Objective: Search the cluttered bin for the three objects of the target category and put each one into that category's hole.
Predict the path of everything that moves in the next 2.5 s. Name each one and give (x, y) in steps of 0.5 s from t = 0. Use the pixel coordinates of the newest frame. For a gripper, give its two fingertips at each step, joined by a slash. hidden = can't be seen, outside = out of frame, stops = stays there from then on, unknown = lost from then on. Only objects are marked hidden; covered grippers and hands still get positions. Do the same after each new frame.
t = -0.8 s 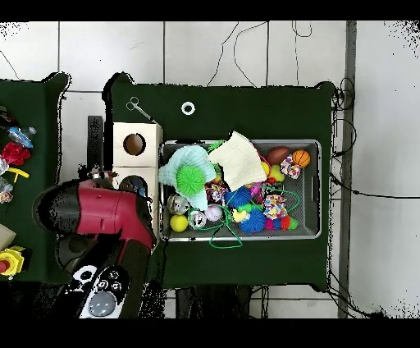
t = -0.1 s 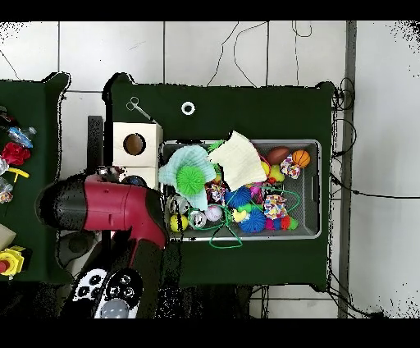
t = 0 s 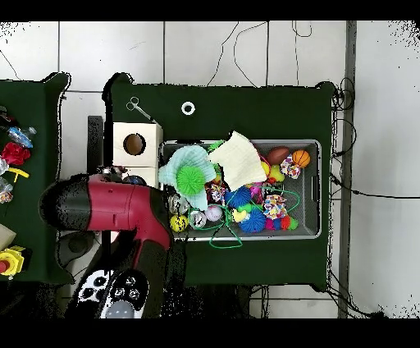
gripper: (130, 174)/(134, 188) (160, 180)/(166, 193) (214, 199)/(223, 210) (236, 211)/(248, 220) (250, 206)/(263, 215) (244, 182)/(256, 190)

